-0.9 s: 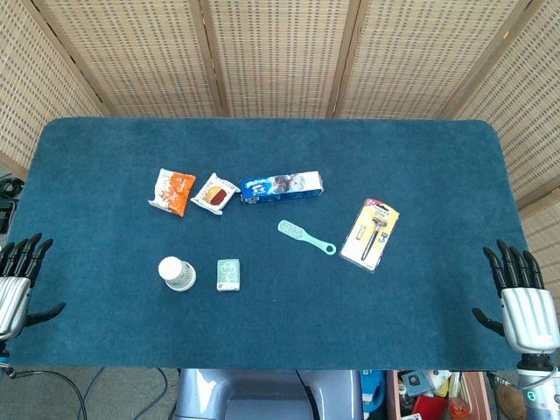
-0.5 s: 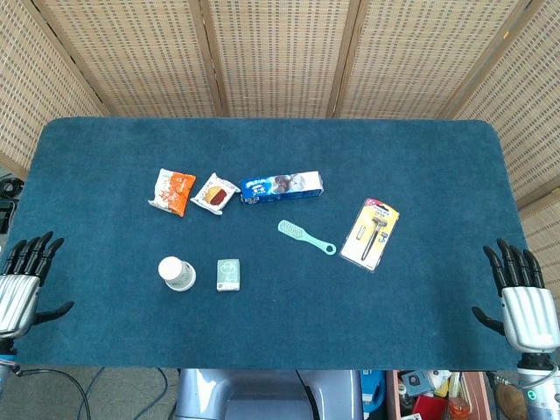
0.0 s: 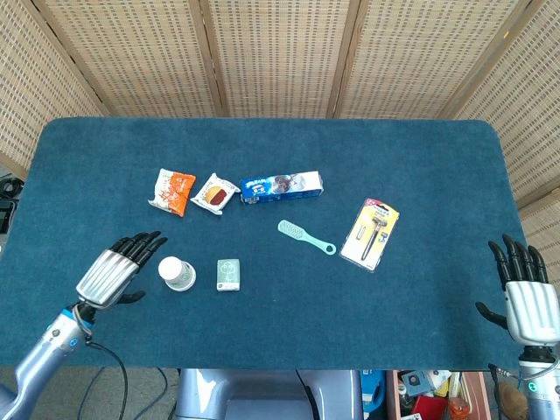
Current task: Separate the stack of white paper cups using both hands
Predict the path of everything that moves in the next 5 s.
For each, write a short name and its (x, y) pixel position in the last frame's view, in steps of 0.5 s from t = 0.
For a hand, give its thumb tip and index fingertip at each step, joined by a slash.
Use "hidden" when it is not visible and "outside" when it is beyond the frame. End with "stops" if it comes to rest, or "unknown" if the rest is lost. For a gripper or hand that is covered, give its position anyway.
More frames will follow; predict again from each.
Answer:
white paper cup with green print: (177, 273) (177, 273) (178, 272) (192, 265) (237, 245) (289, 236) (318, 237) stops
white paper cup stack with blue print: (178, 275) (178, 275) (181, 273) (196, 267) (243, 246) (296, 239) (325, 240) stops
left robot hand: (144, 293)/(167, 238) (160, 287)/(178, 249) (169, 284)/(181, 254) (183, 276)/(185, 248) (227, 255)/(226, 225) (278, 245)/(279, 215) (308, 244)/(307, 215) stops
right robot hand: (476, 303)/(489, 241) (477, 302)/(490, 241) (475, 303)/(487, 242) (467, 301)/(479, 240) (445, 275)/(447, 218) (411, 261)/(398, 220) (358, 257)/(342, 230) (344, 254)/(328, 233) (346, 255)/(330, 238) (343, 257)/(324, 239) (338, 257)/(315, 238)

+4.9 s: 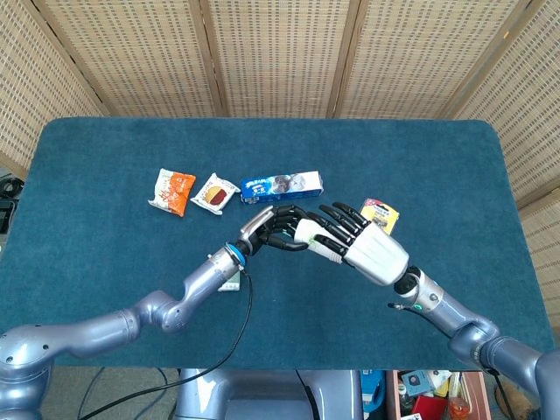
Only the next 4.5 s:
white paper cup with green print: (318, 238) (318, 239) (319, 241) (318, 240) (291, 221) (233, 210) (195, 216) (178, 228) stops
white paper cup stack with blue print: (325, 241) (325, 243) (326, 244) (327, 244) (344, 243) (374, 245) hidden hidden (403, 282) (403, 282)
left robot hand: (308, 246)/(307, 217) (309, 248)/(308, 219) (309, 250)/(309, 221) (307, 249)/(308, 221) (280, 231)/(277, 205) (222, 217)/(221, 190) (185, 223)/(192, 194) (167, 235)/(182, 206) (158, 228)/(176, 171) (104, 246)/(95, 183)
right robot hand: (338, 256)/(314, 237) (338, 258)/(319, 241) (339, 259)/(322, 244) (342, 260)/(326, 246) (357, 260)/(346, 243) (380, 261)/(369, 246) (383, 268)/(371, 256) (380, 276)/(367, 264) (374, 270)/(342, 244) (441, 262)/(430, 205)

